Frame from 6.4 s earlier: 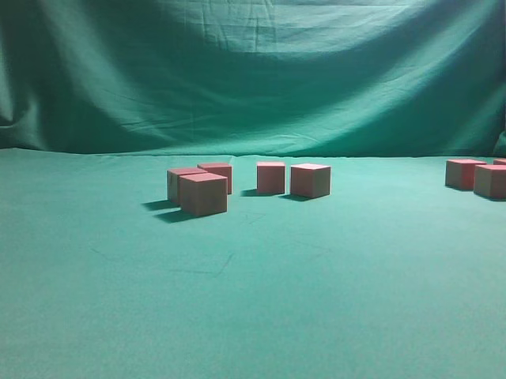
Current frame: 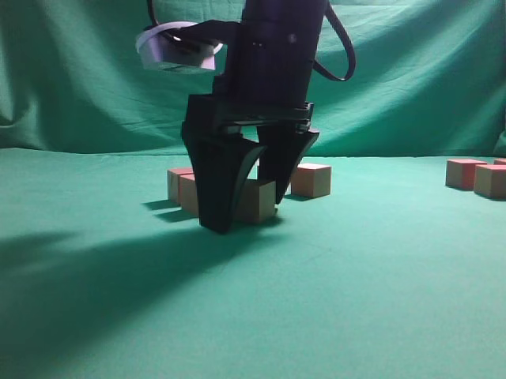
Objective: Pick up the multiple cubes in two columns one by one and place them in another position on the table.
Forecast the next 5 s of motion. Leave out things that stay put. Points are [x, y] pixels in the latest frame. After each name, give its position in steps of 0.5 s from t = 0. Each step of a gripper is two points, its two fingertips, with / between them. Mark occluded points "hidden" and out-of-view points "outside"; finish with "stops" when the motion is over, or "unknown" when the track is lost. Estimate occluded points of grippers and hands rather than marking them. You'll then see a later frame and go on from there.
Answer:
pink cube: [492, 181] [477, 181] [463, 180] [448, 180] [434, 180] [419, 180] [405, 180] [391, 180] [376, 179] [362, 179] [347, 179]
black robot gripper: [221, 232]/[277, 203] [225, 229]/[281, 201] [229, 227]/[285, 199] [233, 224]/[288, 198] [237, 222]/[292, 196] [242, 219]/[296, 194] [246, 216]/[300, 192] [250, 214]/[304, 190] [254, 211]/[308, 189] [258, 208]/[312, 187] [263, 206]/[316, 185]

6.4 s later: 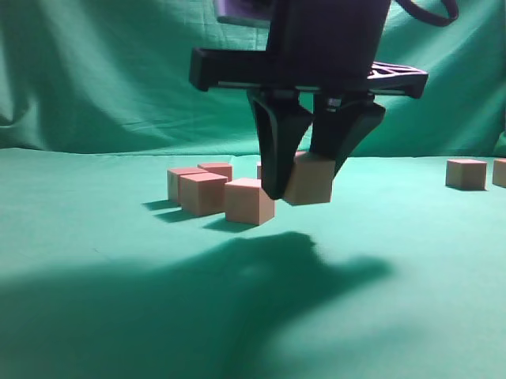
pink cube: [307, 178] [306, 181] [305, 183] [305, 186] [304, 189] [303, 191] [302, 194] [302, 196] [301, 199] [300, 201] [299, 204]
black robot gripper: [274, 198]/[327, 180] [278, 186]/[331, 168] [282, 174]/[336, 155] [286, 162]/[341, 142] [289, 149]/[346, 130] [293, 137]/[350, 117] [297, 125]/[355, 105] [301, 113]/[360, 92] [304, 100]/[365, 80] [308, 88]/[369, 67] [312, 76]/[374, 55]

